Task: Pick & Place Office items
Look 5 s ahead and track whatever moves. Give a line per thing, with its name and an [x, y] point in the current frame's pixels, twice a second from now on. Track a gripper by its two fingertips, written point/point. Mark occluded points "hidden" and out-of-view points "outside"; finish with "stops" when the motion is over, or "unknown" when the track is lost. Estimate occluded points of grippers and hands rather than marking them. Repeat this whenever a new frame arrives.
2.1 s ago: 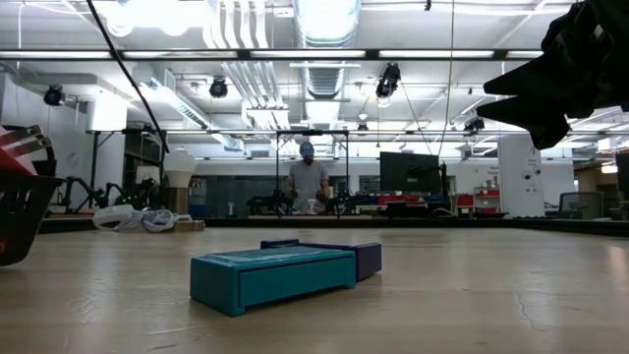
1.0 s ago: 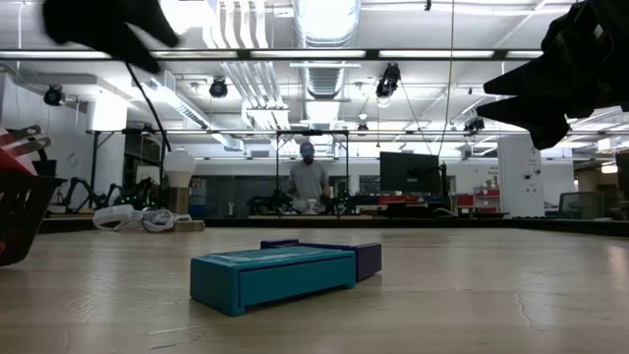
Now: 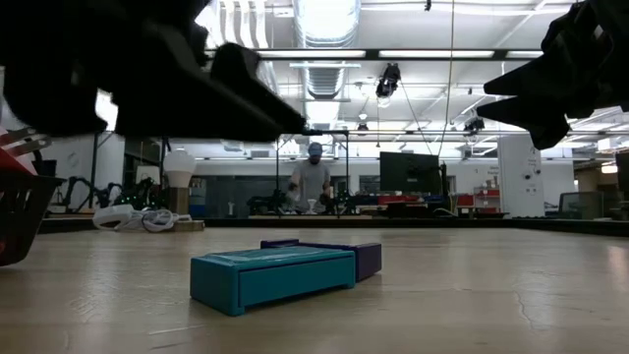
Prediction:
purple rectangular box: [321, 260] [321, 260] [321, 260] [314, 257] [289, 252] [272, 249] [269, 248] [266, 248] [264, 248] [264, 248] [253, 191]
robot's left gripper: [299, 122]/[271, 131] [360, 218]/[331, 236] [363, 235]/[337, 247] [349, 246]/[325, 260] [315, 240]/[305, 256] [297, 205]/[288, 216] [301, 208]/[286, 224] [294, 240]/[284, 259] [288, 250]/[279, 266] [286, 253]/[280, 263] [289, 197]/[285, 202]

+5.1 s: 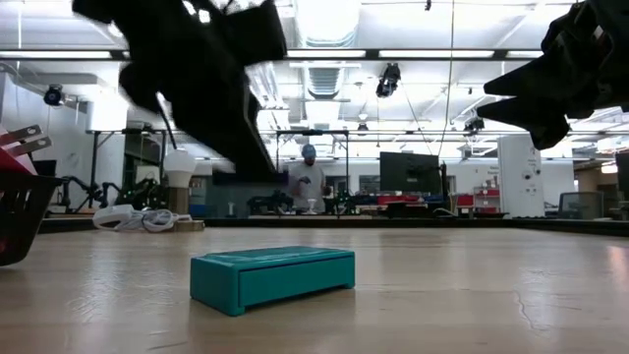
purple rectangular box: [251, 177] [168, 74] [34, 85] hidden hidden hidden hidden hidden hidden hidden hidden
robot's left gripper: [278, 183]/[274, 185] [195, 86]/[197, 74] [43, 108]/[53, 95] outside outside outside outside [136, 27]/outside [232, 40]/outside [257, 116]/[282, 69] [277, 192]/[322, 193]

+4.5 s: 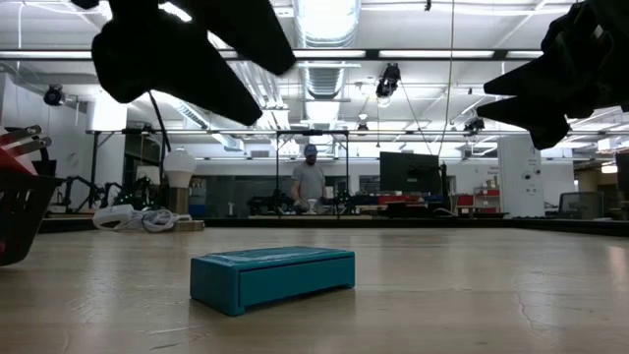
teal rectangular box: [272, 278] [272, 278] [272, 278] [267, 277] [257, 275] [254, 273] [255, 249] [228, 140] [88, 78] [5, 58] hidden
robot's left gripper: [257, 116]/[282, 69] [277, 192]/[322, 193] [281, 215]/[328, 220] [279, 246]/[327, 255] [266, 277]/[313, 292] [270, 280]/[300, 291] [274, 271]/[303, 281] [259, 146]/[280, 143] [156, 79]/[175, 74] outside outside

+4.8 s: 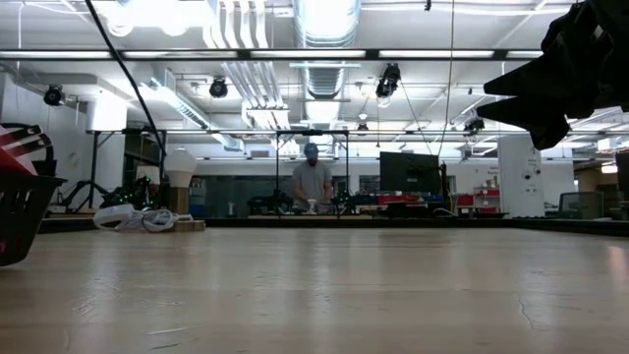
robot's left gripper: outside outside outside outside outside outside/[0, 28] outside [429, 0]/outside [392, 19]/[390, 0] [251, 26]/[243, 13] [179, 40]/[166, 28]

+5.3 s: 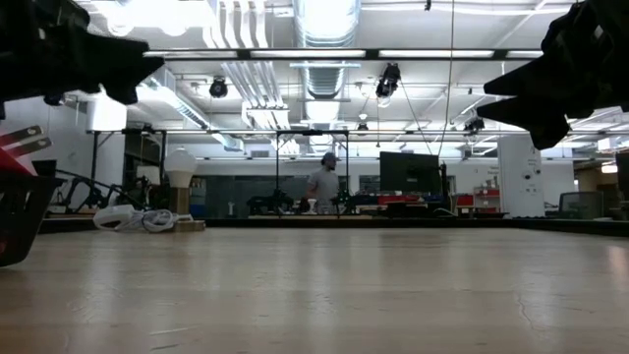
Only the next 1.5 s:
robot's left gripper: [162, 55]/[147, 43] [171, 91]/[162, 80] stops

